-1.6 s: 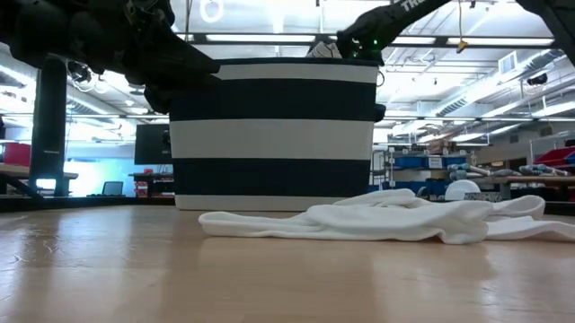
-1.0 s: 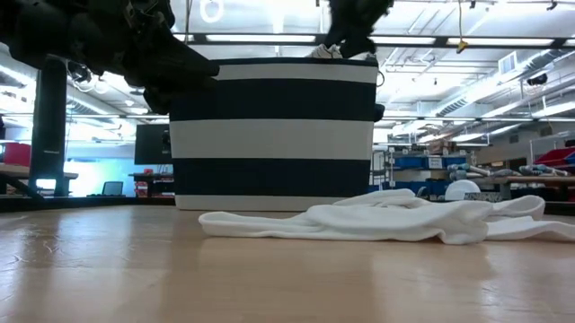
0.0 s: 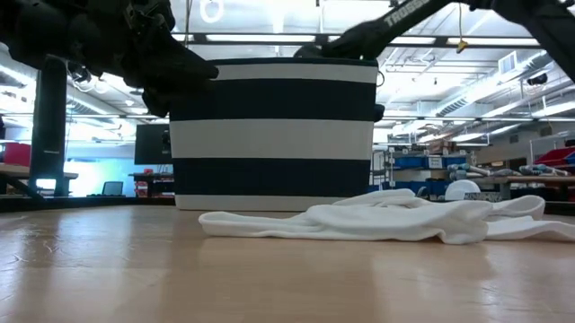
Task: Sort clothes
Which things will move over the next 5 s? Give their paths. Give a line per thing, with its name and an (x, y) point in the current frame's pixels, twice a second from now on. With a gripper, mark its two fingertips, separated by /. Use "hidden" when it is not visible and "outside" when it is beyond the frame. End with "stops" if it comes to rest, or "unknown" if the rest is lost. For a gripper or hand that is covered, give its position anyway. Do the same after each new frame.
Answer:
large white garment: (386, 220) (386, 220) (386, 220) (386, 220) (386, 220) (389, 219) (404, 200) (433, 154) (463, 108) (369, 68) (275, 29)
small white sock: (379, 203) (379, 203) (379, 203) (379, 203) (379, 203) (379, 203) (376, 200) (367, 192) (358, 184) (337, 192) (316, 200)
robot's right gripper: (283, 155)/(296, 160) (290, 117)/(301, 124) (354, 43)/(360, 58) (442, 60)/(439, 81) (510, 174)/(507, 186) (536, 210)/(533, 215) (517, 208)/(517, 208) (470, 115)/(470, 115) outside outside outside

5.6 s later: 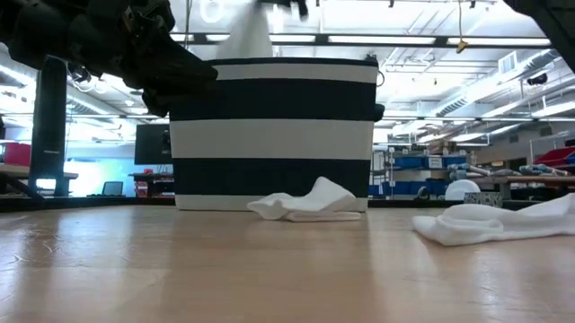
small white sock: (308, 203) (308, 203) (308, 203) (309, 203) (314, 175) (322, 63) hidden hidden hidden hidden hidden
long white sock: (499, 222) (499, 222) (499, 222) (499, 222) (499, 222) (499, 222) (499, 222) (499, 222) (499, 222) (499, 222) (487, 216)
robot's left gripper: (219, 88)/(217, 75) (219, 88)/(217, 75) (239, 139)/(241, 131) (297, 169)/(303, 171) (311, 173)/(311, 173) outside outside (278, 22)/(283, 18) outside (282, 14)/(283, 3) (268, 63)/(269, 52)
robot's right gripper: outside (297, 56)/(301, 61) (375, 14)/(376, 25) (449, 40)/(448, 53) (464, 120)/(460, 135) (488, 151)/(481, 163) (485, 152)/(478, 163) (484, 151)/(477, 161) (478, 141)/(473, 154) (460, 88)/(444, 101) (502, 222)/(482, 222)

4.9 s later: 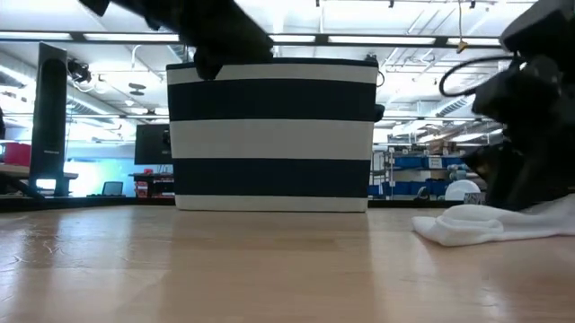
long white sock: (499, 222) (440, 195) (287, 9) (305, 52) hidden hidden hidden hidden hidden hidden hidden
robot's left gripper: (272, 54)/(273, 43) (231, 54)/(230, 43) (212, 85)/(211, 76) (213, 82)/(211, 74) (213, 83)/(211, 75) (217, 73)/(214, 65) (216, 75)/(214, 66) (215, 80)/(212, 72) (215, 79)/(213, 71) (215, 79)/(213, 70) (215, 67)/(211, 57)
robot's right gripper: (504, 205)/(484, 207) (437, 171)/(436, 171) outside (311, 36)/(313, 37) (325, 26)/(334, 30) (410, 7)/(410, 19) (445, 52)/(443, 63) (462, 127)/(456, 136) (461, 111)/(448, 124) (435, 123)/(434, 129) (434, 123)/(434, 128)

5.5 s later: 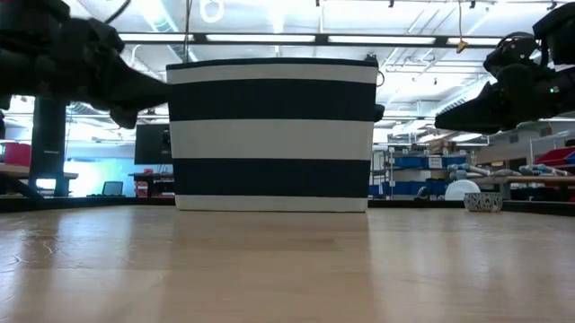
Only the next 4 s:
robot's left gripper: (176, 95)/(173, 88) (154, 60)/(148, 51) (146, 80)/(139, 72) (145, 78)/(138, 69) (146, 72)/(138, 63) stops

